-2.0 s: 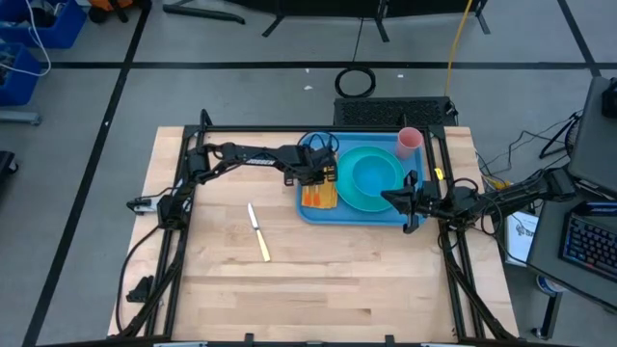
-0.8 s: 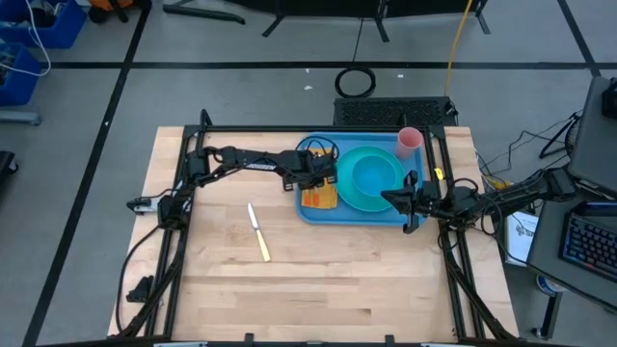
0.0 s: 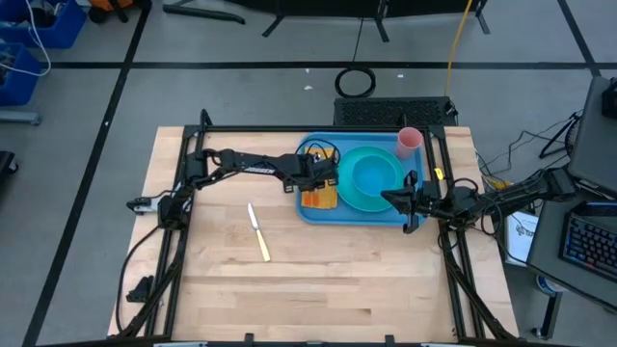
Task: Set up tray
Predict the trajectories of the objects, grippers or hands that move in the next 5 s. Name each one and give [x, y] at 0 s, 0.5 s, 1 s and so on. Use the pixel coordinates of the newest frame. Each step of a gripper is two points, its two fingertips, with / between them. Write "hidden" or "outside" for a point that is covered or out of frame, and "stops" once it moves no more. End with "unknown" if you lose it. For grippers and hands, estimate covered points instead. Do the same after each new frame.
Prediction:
robot's left gripper: [314, 182]/[318, 182] [310, 180]/[315, 179] [284, 198]/[288, 196] [267, 221]/[271, 219] [265, 230]/[270, 228] [262, 235]/[266, 234] [272, 239]/[277, 237] [265, 235]/[269, 233] [261, 231]/[265, 229] [257, 237]/[266, 231] [256, 237]/[264, 232]

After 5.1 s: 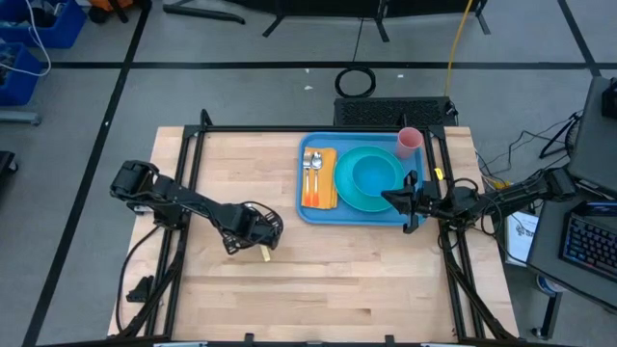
knife with pale yellow handle: [258, 232] [258, 232] [258, 233] [263, 228] [269, 221] [277, 209] [288, 191] [297, 173] [309, 167] [318, 175] [322, 177]
robot's left gripper: [256, 237]/[264, 233] [259, 238]/[267, 233] [259, 237]/[264, 235] [262, 234]/[264, 233] [267, 228]/[270, 226] [277, 216]/[280, 215] [289, 196]/[291, 195] [296, 174]/[299, 173] [311, 167]/[313, 167] [319, 178]/[322, 178] [319, 181]/[322, 180]

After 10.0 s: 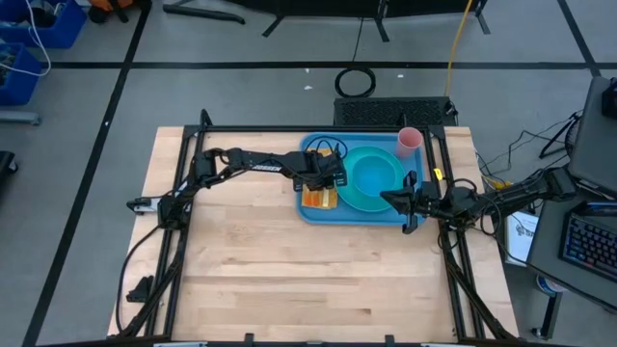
robot's left gripper: [325, 184]/[330, 183] [325, 184]/[330, 183] [325, 184]/[330, 183] [325, 184]/[333, 183] [326, 185]/[332, 184] [327, 186]/[333, 185] [324, 184]/[330, 183] [320, 176]/[327, 176] [312, 163]/[319, 163] [331, 163]/[337, 166] [342, 163]/[347, 169]

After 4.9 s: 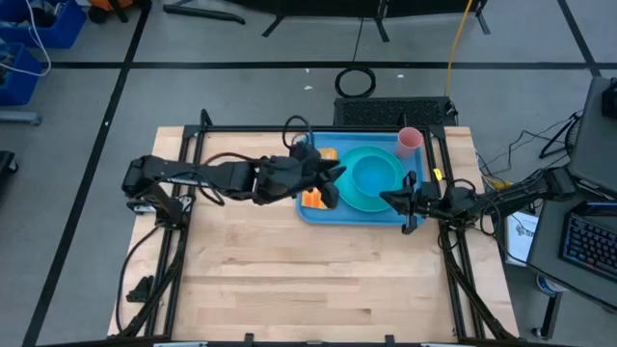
robot's left gripper: [341, 159]/[346, 164] [356, 205]/[358, 214] [317, 226]/[318, 234] [281, 219]/[282, 226] [258, 214]/[258, 222] [251, 204]/[253, 211] stops

